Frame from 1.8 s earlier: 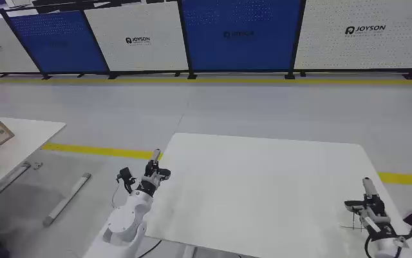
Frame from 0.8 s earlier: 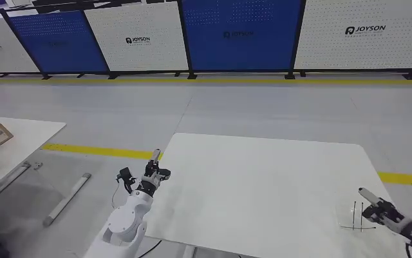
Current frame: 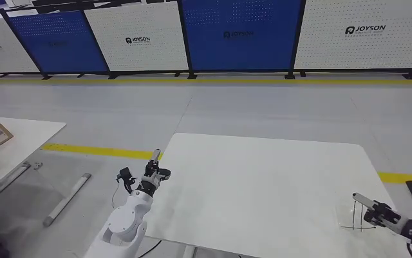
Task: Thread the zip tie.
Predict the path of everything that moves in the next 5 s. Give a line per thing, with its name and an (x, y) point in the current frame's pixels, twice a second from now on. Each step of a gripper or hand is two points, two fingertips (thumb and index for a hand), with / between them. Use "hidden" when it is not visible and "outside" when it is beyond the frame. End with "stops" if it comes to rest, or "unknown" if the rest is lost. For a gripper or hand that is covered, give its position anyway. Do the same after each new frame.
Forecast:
robot's right gripper: (354, 194)/(365, 211) (333, 213)/(358, 222) (333, 213)/(358, 222) (360, 223)/(379, 225) (362, 221)/(382, 225) (369, 224)/(394, 230) (367, 223)/(391, 230) (361, 210)/(388, 232) (362, 209)/(390, 232) (366, 217)/(393, 237) (368, 222)/(383, 233)

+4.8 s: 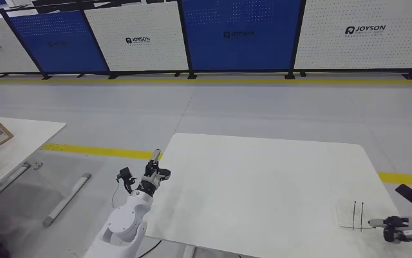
black zip tie: (358, 228) (358, 228) (358, 228) (358, 228) (359, 228) (364, 226) (369, 224) (350, 215) (317, 217) (309, 217) (296, 216)
robot's right gripper: (368, 221)/(385, 234) (367, 222)/(382, 233) (368, 223)/(377, 229) (370, 224)/(377, 229) (374, 226)/(374, 227) (381, 223)/(381, 223) (385, 224)/(385, 224) (369, 210)/(369, 210) (332, 214)/(332, 214) (321, 215)/(321, 215) (303, 212)/(303, 212)

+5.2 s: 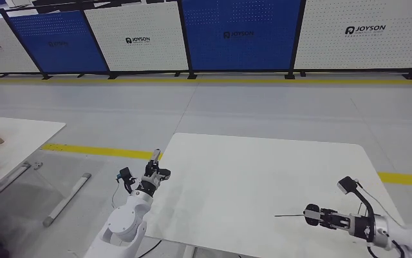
black zip tie: (291, 215) (285, 197) (276, 189) (269, 182) (264, 175) (261, 174) (256, 174) (257, 174) (255, 177) stops
robot's left gripper: (165, 168)/(157, 147) (165, 168)/(157, 147) (165, 168)/(157, 147) (165, 168)/(157, 147) (165, 168)/(157, 147) (165, 168)/(157, 147) (165, 168)/(157, 147) (165, 168)/(157, 147) (165, 168)/(157, 147) (184, 177)/(176, 153) (190, 183)/(190, 159)
robot's right gripper: (303, 212)/(303, 212) (295, 190)/(295, 190) (289, 189)/(290, 189) (282, 180)/(283, 180) (277, 170)/(277, 169) (273, 171)/(273, 170) (266, 172)/(266, 171) (266, 172)/(266, 171) (262, 178)/(262, 177) stops

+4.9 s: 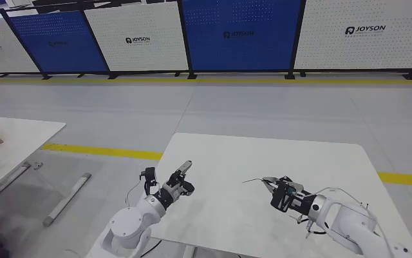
black zip tie: (254, 179) (249, 178) (239, 181) stops
human hand: outside outside outside outside outside outside outside outside (79, 154)/(73, 159) (51, 124)/(47, 129) (17, 87)/(14, 91)
robot's left gripper: (190, 183)/(190, 158) (203, 203)/(199, 172) (208, 199)/(202, 165) (216, 194)/(208, 160) (216, 194)/(208, 160) (227, 207)/(217, 170) (232, 203)/(222, 166) (236, 202)/(226, 165) (240, 195)/(231, 164) (239, 180)/(239, 180) (239, 187)/(234, 171)
robot's right gripper: (262, 178)/(262, 177) (255, 177)/(255, 177) (244, 180)/(244, 180) stops

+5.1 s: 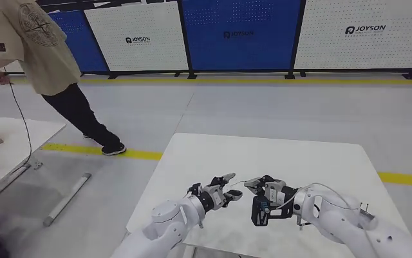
black zip tie: (241, 182) (241, 182) (239, 182) (233, 178) (229, 177) (226, 178) (225, 180) (225, 181) (229, 185) (230, 181) (230, 177)
robot's left gripper: (239, 189)/(233, 169) (242, 183)/(239, 173) (241, 178)/(240, 178) (238, 177)/(238, 177) (228, 173)/(228, 173) (222, 169)/(222, 169) (226, 175)/(226, 175) (227, 176)/(227, 175) (232, 181)/(232, 181) (234, 178)/(234, 178) (230, 172)/(230, 172)
robot's right gripper: (245, 181)/(245, 180) (245, 181)/(245, 180) (245, 181)/(245, 180) (244, 190)/(247, 172) (257, 202)/(277, 163) (256, 203)/(275, 165) (257, 189)/(274, 172) (254, 195)/(269, 180) (258, 211)/(271, 200) (260, 196)/(270, 193) (259, 201)/(265, 203)

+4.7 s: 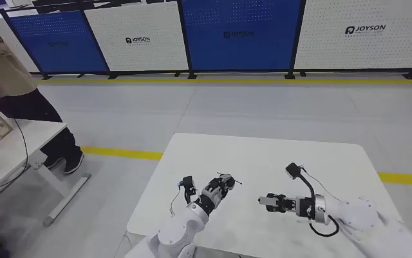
black zip tie: (230, 177) (230, 177) (229, 178) (231, 179) (232, 180) (234, 182) (234, 183) (236, 183) (239, 186) stops
human hand: outside outside outside outside outside (4, 123)/(1, 127) (5, 125)/(1, 129) (5, 123)/(1, 127) (7, 126)/(2, 130) (8, 128)/(2, 134) (9, 131)/(2, 137)
robot's left gripper: (230, 172)/(230, 172) (231, 172)/(231, 172) (230, 173)/(230, 173) (231, 174)/(231, 174) (234, 175)/(234, 175) (236, 177)/(236, 177) (236, 177)/(236, 177) (236, 182)/(235, 173) (234, 185)/(229, 164) (233, 185)/(230, 165) (227, 193)/(233, 177)
robot's right gripper: (260, 200)/(265, 202) (259, 195)/(263, 199) (255, 191)/(258, 198) (249, 183)/(252, 192) (250, 184)/(252, 193) (245, 185)/(246, 190) (244, 187)/(244, 188) (245, 188)/(245, 188) (247, 192)/(247, 193) stops

